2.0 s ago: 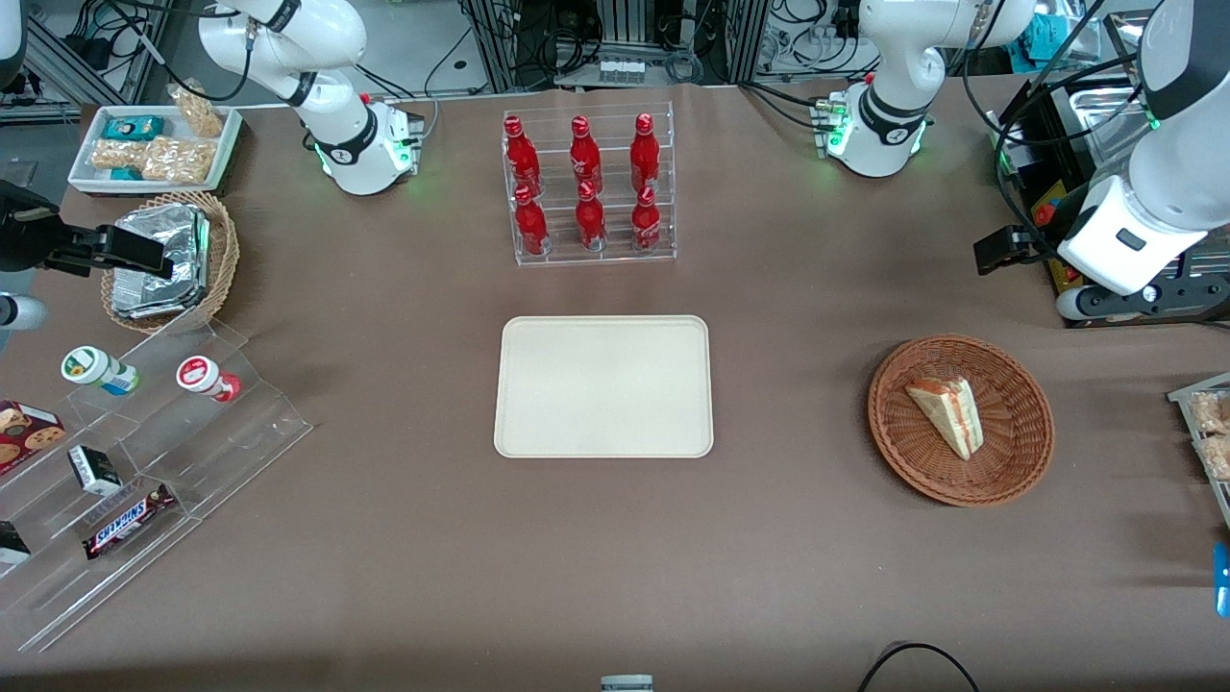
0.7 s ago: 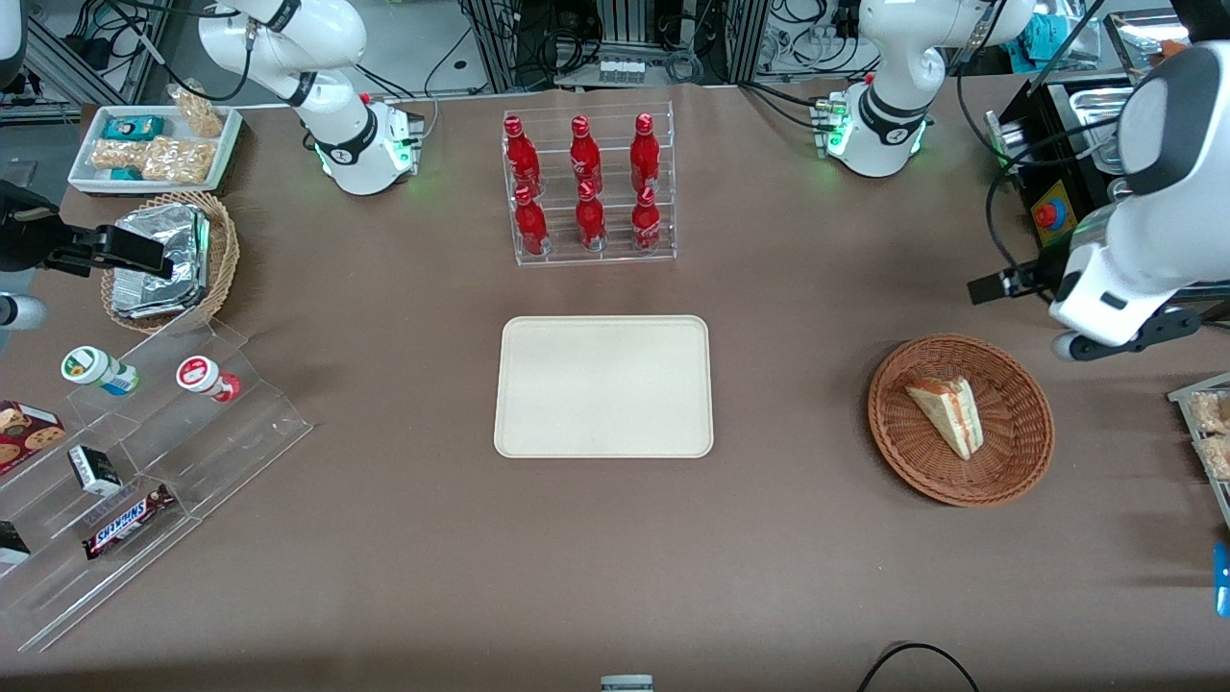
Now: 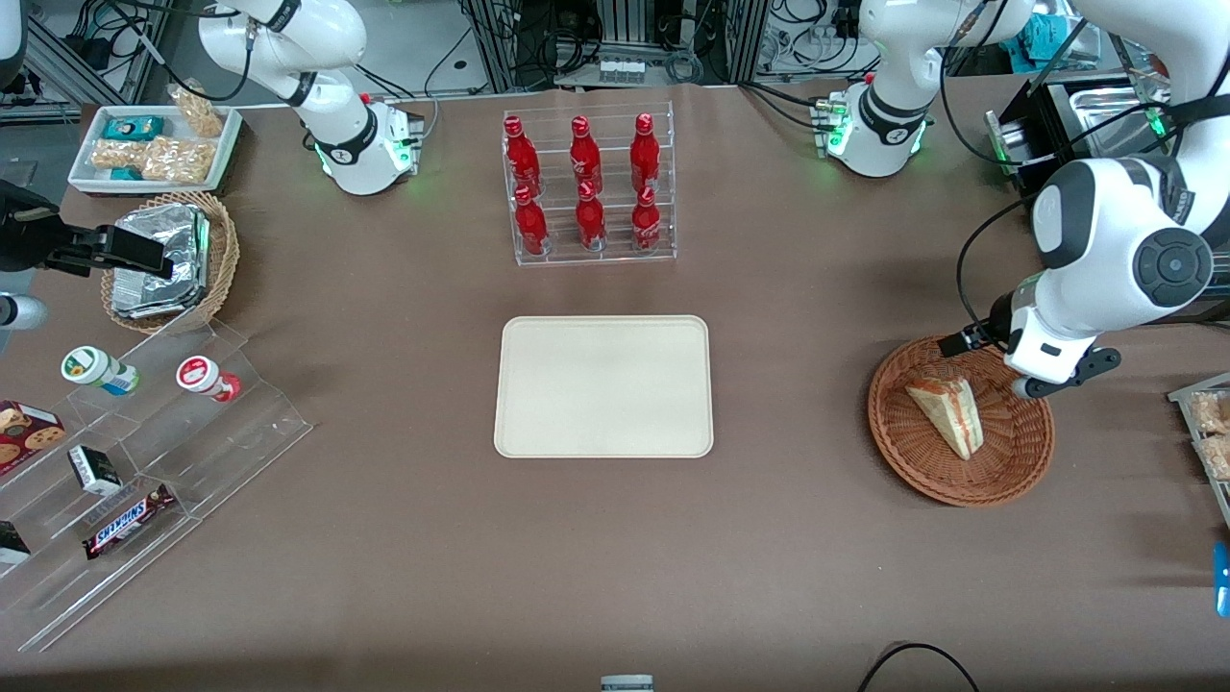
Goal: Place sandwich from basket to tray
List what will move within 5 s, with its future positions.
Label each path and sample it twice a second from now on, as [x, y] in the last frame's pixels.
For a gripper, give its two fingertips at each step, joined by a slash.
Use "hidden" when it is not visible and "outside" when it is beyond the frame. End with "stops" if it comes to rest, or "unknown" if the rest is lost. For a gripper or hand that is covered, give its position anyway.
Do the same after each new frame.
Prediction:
triangular sandwich: [949, 413] [949, 413] [949, 413] [949, 413] [949, 413] [950, 413] [949, 411] [888, 390] [786, 374] [685, 369] [647, 372]
gripper: [946, 348]/[998, 326] [940, 381]/[983, 354] [939, 390]/[980, 362] [942, 405]/[982, 374] [937, 416]/[973, 382] [933, 410]/[959, 385] [945, 399]/[953, 392] [896, 367]/[905, 362] [782, 341]/[792, 340] [683, 338]/[694, 338] [650, 343]/[662, 342]

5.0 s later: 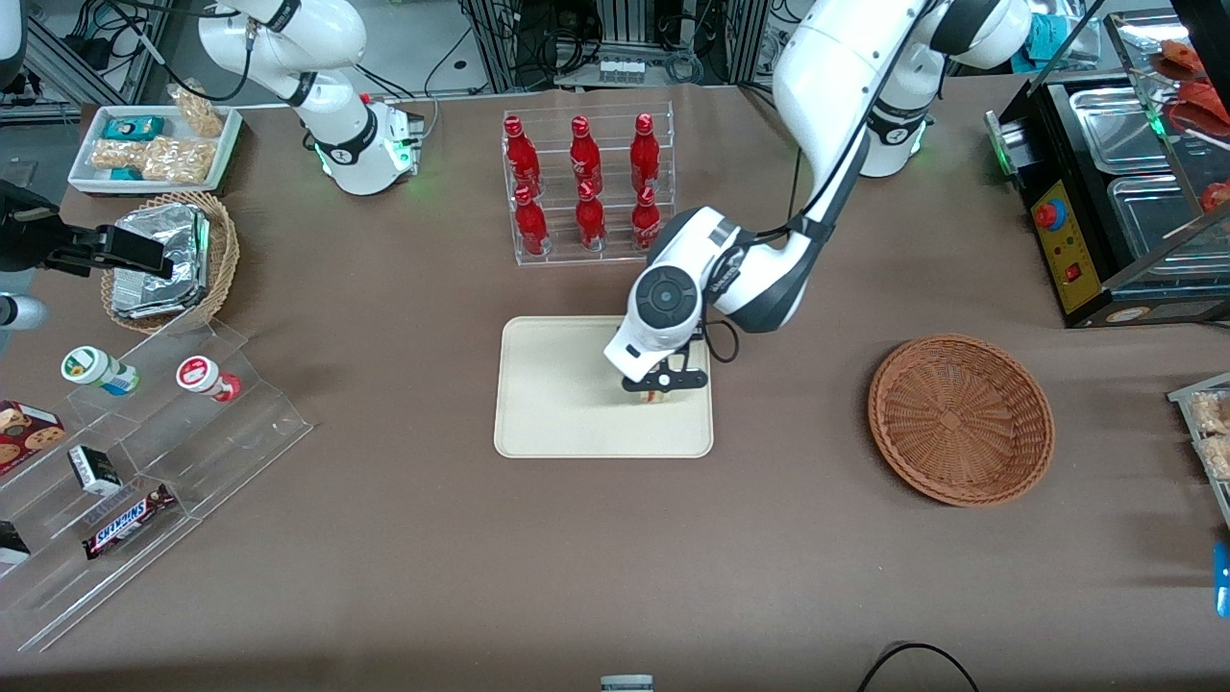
triangular sandwich: [650, 373] [624, 368] stops
gripper: [652, 343]/[665, 342] [616, 345]/[630, 343] [595, 348]/[636, 344] [677, 352]/[737, 337] [867, 223]/[938, 197] [939, 168]/[1009, 134] [964, 184]/[1037, 151] [1007, 188]/[1087, 179] [983, 186]/[1065, 180] [991, 185]/[1075, 178] [995, 209]/[1077, 201]

